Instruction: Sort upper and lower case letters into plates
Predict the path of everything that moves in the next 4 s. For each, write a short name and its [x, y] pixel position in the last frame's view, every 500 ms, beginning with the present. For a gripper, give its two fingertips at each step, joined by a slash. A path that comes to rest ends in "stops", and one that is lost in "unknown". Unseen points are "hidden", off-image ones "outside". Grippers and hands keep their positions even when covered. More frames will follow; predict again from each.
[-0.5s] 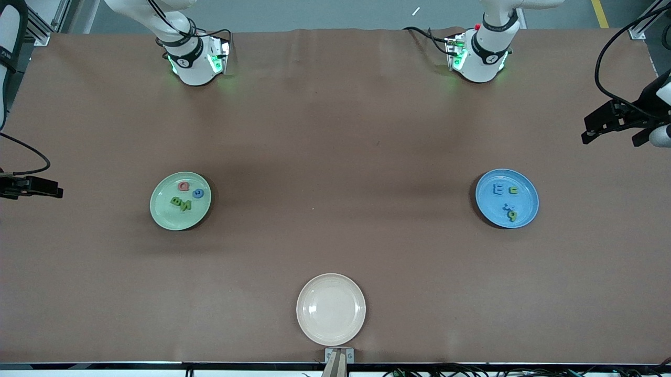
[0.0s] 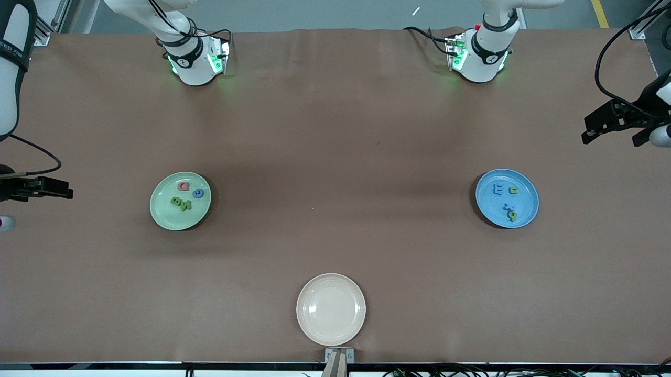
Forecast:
robot's right gripper: [30, 198]/[71, 195] [44, 198]/[83, 194] [47, 191]/[84, 187] [33, 177]/[72, 172] [41, 163]/[80, 159] [37, 151]/[77, 147] [34, 143]/[75, 139] [23, 122]/[66, 118] [19, 115]/[63, 111]

